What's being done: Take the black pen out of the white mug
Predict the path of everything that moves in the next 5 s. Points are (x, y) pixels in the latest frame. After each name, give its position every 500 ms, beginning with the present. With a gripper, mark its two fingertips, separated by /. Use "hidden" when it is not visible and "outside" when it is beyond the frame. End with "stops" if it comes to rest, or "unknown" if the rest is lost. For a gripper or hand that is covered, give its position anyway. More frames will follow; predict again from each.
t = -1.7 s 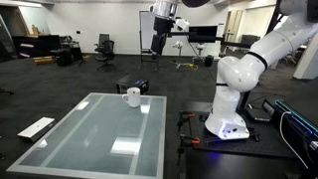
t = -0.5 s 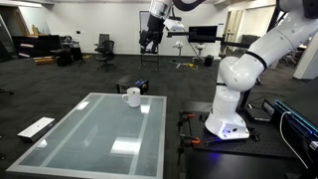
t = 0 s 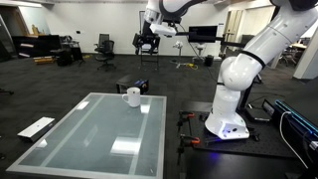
gripper: (149, 54)/(137, 54) (148, 59)/(136, 58) (149, 66)/(137, 66) (148, 74)/(136, 73) (146, 77)/(133, 75) (146, 77)/(133, 76) (146, 80)/(133, 79) (146, 80)/(133, 79) (145, 81)/(132, 80) (141, 84)/(132, 82) (140, 84)/(132, 83)

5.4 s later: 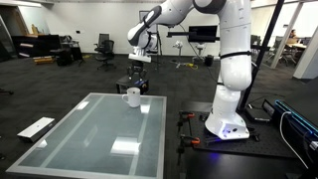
black pen: (133, 98) (133, 98) (133, 98) (133, 98) (133, 98) (133, 98) (133, 98) (133, 97) (132, 93) (133, 86) (134, 81)
gripper: (139, 84)/(131, 83) (137, 86)/(132, 85) (138, 89)/(133, 89) (138, 91)/(133, 91) (137, 93)/(133, 93) (137, 94)/(132, 94) (135, 95)/(133, 95) (134, 94)/(133, 94) (134, 90)/(132, 90) (134, 83)/(132, 82) (137, 75)/(135, 74)

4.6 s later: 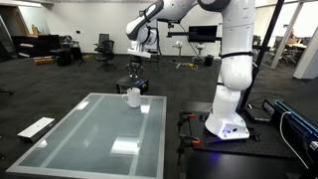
black pen: (133, 84) (134, 80) (134, 79) (130, 87) (128, 96) (128, 104) (128, 108) (125, 111) (119, 120) stops
gripper: (134, 81)/(132, 81) (137, 74)/(135, 73) (135, 76)/(134, 76) (133, 84)/(131, 84) (131, 93)/(130, 93) (132, 102)/(130, 102) (131, 106)/(129, 107) (128, 110)/(127, 111) (128, 109)/(122, 113) (128, 104)/(116, 110) (124, 98)/(112, 102)

